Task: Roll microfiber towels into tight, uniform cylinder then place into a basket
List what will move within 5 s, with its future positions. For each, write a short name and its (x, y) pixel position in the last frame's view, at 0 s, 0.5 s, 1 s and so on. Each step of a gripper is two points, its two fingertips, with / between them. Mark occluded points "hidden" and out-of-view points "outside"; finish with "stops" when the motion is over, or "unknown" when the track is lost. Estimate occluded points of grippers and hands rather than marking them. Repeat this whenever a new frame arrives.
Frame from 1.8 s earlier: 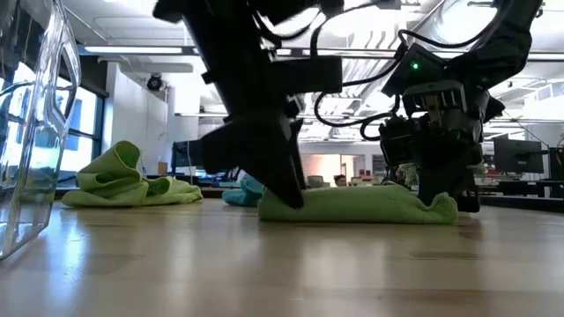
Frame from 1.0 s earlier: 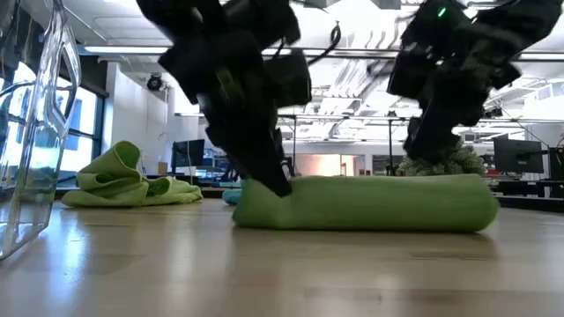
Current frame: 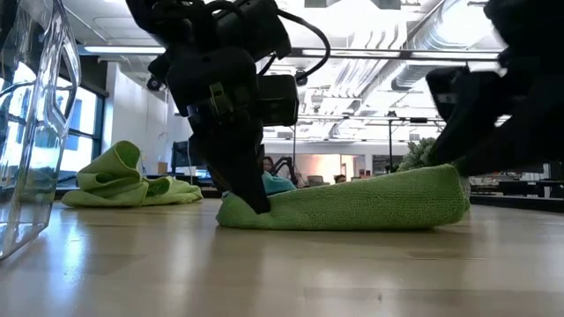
green microfiber towel: (351, 201) (338, 206) (322, 205) (307, 198) (305, 199) (307, 202) (308, 198) (312, 198) (307, 202) (295, 201) (295, 196)
left gripper: (264, 213)/(266, 201) (265, 212)/(267, 200) (249, 196)/(255, 188) (235, 152)/(243, 148) (242, 171)/(250, 158) (230, 209)/(240, 190) (226, 214)/(233, 198) (231, 213)/(236, 198) (235, 213)/(239, 198) (225, 207)/(230, 195) (210, 188)/(219, 178)
right gripper: (456, 172)/(429, 159) (434, 205)/(412, 187) (409, 224)/(399, 204) (389, 218)/(412, 206) (383, 210)/(431, 214) (381, 208)/(429, 217) (395, 176)/(421, 185) (413, 137)/(393, 135) (404, 209)/(382, 188) (378, 217)/(376, 200) (367, 210)/(386, 204)

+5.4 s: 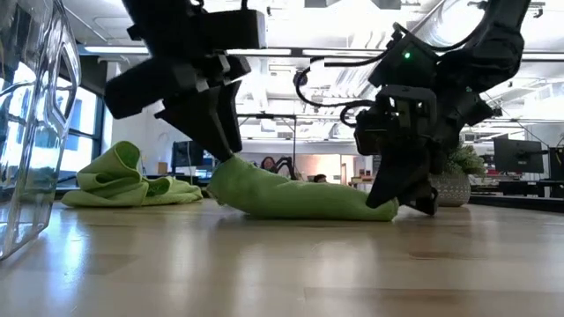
green microfiber towel: (296, 193) (298, 196) (300, 199) (308, 199) (311, 198) (304, 203) (300, 199) (297, 197) (300, 201) (304, 197) (303, 195)
left gripper: (227, 163)/(240, 152) (238, 181)/(249, 168) (247, 199)/(256, 184) (251, 214)/(255, 199) (255, 212)/(258, 199) (255, 211)/(259, 199) (241, 186)/(247, 181) (284, 153)/(289, 148) (292, 199)/(297, 185) (299, 214)/(300, 199) (299, 212)/(299, 198)
right gripper: (370, 207)/(432, 214) (371, 207)/(432, 214) (373, 202)/(431, 210) (376, 172)/(403, 173) (387, 180)/(377, 168) (382, 211)/(369, 194) (369, 212)/(375, 201) (363, 207)/(414, 206) (361, 205)/(422, 208) (376, 183)/(414, 185) (417, 148)/(417, 151)

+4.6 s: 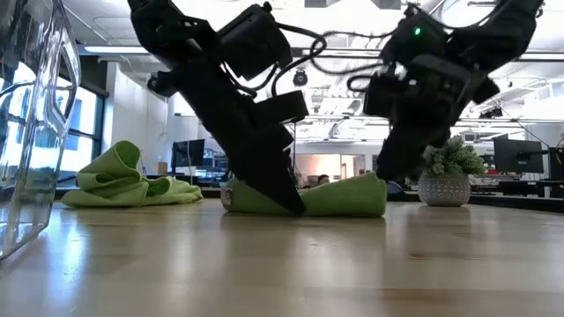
green microfiber towel: (305, 195) (303, 195) (305, 140) (236, 22) hidden (86, 4) (4, 40) (5, 123) hidden hidden hidden
left gripper: (301, 214)/(301, 200) (298, 211)/(299, 198) (293, 145)/(292, 134) outside outside outside outside outside outside outside outside
right gripper: (380, 178)/(412, 180) (426, 141)/(418, 144) (454, 134)/(432, 138) (449, 145)/(441, 142) (477, 180)/(461, 146) (480, 182)/(465, 151) (481, 183)/(466, 151) (482, 185)/(467, 153) (483, 187)/(468, 154) stops

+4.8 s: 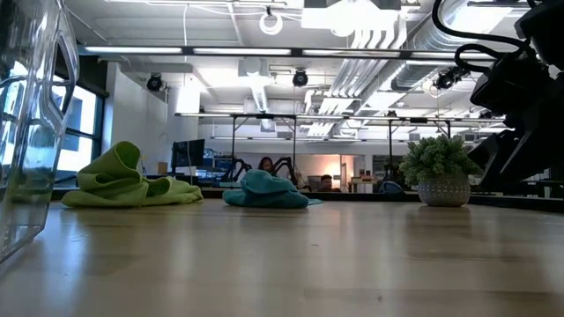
teal microfiber towel: (267, 191) (267, 191) (267, 191) (267, 191) (268, 192) (269, 193) (291, 178) (325, 151) (334, 146) (330, 152) (326, 153)
left gripper: outside outside outside (249, 174)/(268, 174) (252, 177)/(270, 177) (258, 179)/(267, 179) (283, 136)/(289, 135) (320, 63)/(326, 61) (333, 45)/(339, 42) (329, 57)/(335, 54) (325, 63)/(332, 61)
right gripper: (484, 188)/(468, 155) (486, 191)/(470, 157) (488, 194)/(471, 158) (489, 196)/(472, 159) (489, 196)/(472, 159) (489, 196)/(472, 159) (479, 182)/(467, 152) (462, 159)/(457, 140) (446, 152)/(443, 142) (424, 168)/(412, 161) (393, 204)/(380, 195)

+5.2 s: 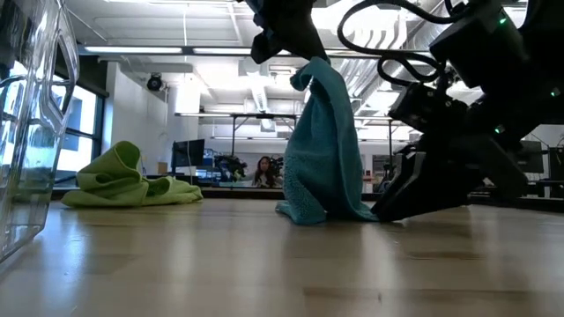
teal microfiber towel: (324, 152) (317, 164) (349, 154) (375, 144) (379, 147) (370, 152) (364, 152) (364, 148) (364, 144) (362, 141) (353, 124)
left gripper: (323, 65)/(330, 63) (300, 80)/(310, 80) (312, 49)/(319, 43) (328, 25)/(333, 13) (328, 74)/(341, 62) (314, 106)/(326, 98) (328, 85)/(340, 77) (329, 125)/(339, 117) (331, 165)/(339, 156) (318, 180)/(323, 175) (288, 120)/(293, 116)
right gripper: (381, 220)/(372, 210) (404, 223)/(397, 217) (432, 116)/(419, 108) (445, 26)/(431, 18) (415, 26)/(405, 20) (399, 42)/(390, 36) (382, 48)/(374, 43) (381, 40)/(373, 34) (379, 31)/(372, 24) (379, 23)/(372, 17) (382, 8)/(375, 2)

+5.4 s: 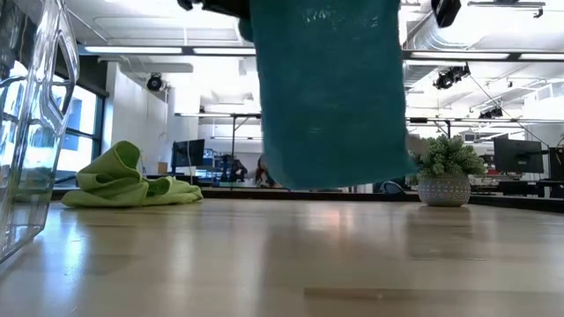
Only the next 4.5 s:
teal microfiber towel: (332, 90) (330, 109) (324, 118) (327, 144) (336, 168) (328, 184) (319, 190) (314, 192) (315, 195) (316, 198)
left gripper: (254, 19)/(257, 15) (253, 46)/(257, 41) (254, 52)/(259, 47) (249, 99)/(254, 94) (228, 150)/(235, 145) (205, 162)/(214, 157) (215, 169)/(224, 164) (227, 177)/(235, 173) (229, 185)/(237, 181) (231, 194)/(238, 190)
right gripper: outside (397, 26)/(392, 22) (398, 41)/(393, 37) (416, 88)/(410, 83) (454, 132)/(446, 127) (470, 170)/(460, 165) (432, 175)/(423, 170) (399, 174)/(393, 169) (395, 176)/(390, 172) (391, 179)/(386, 175)

